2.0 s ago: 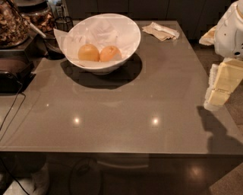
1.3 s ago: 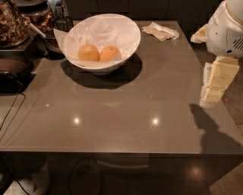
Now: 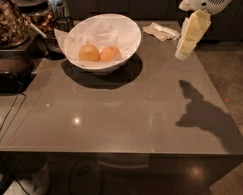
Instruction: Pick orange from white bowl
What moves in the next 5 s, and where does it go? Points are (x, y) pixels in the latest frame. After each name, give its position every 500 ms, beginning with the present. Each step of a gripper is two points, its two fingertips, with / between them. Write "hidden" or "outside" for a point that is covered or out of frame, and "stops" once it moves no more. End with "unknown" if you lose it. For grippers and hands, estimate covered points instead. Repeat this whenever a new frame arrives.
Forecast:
white gripper with yellow fingers: (181, 57)/(181, 7) (168, 52)/(168, 5) (156, 47)/(156, 2) (145, 43)/(145, 1) (135, 41)/(136, 3) (126, 39)/(127, 6) (121, 43)/(122, 13) (119, 48)/(120, 21) (118, 53)/(119, 27) (117, 55)/(118, 31) (115, 56)/(115, 34)

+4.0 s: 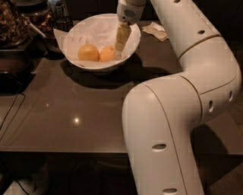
orange: (110, 56) (110, 56) (110, 56) (110, 56) (110, 56) (110, 56) (110, 56) (110, 55) (110, 54) (111, 52) (112, 46)
white gripper with yellow fingers: (118, 53)/(119, 27) (117, 55)/(118, 31) (115, 56)/(115, 34) (113, 57)/(114, 36) (112, 60)/(113, 39) (110, 63)/(113, 42) (110, 64)/(113, 46) (110, 64)/(112, 49) (110, 63)/(113, 47) (111, 62)/(113, 45) (113, 58)/(115, 38)

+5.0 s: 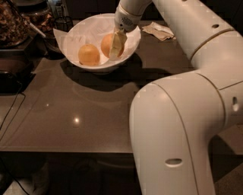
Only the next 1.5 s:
orange: (112, 46) (112, 45) (109, 42) (109, 42)
white gripper with yellow fingers: (113, 58)/(115, 38) (112, 58)/(114, 36) (109, 55)/(111, 33) (108, 57)/(111, 32)

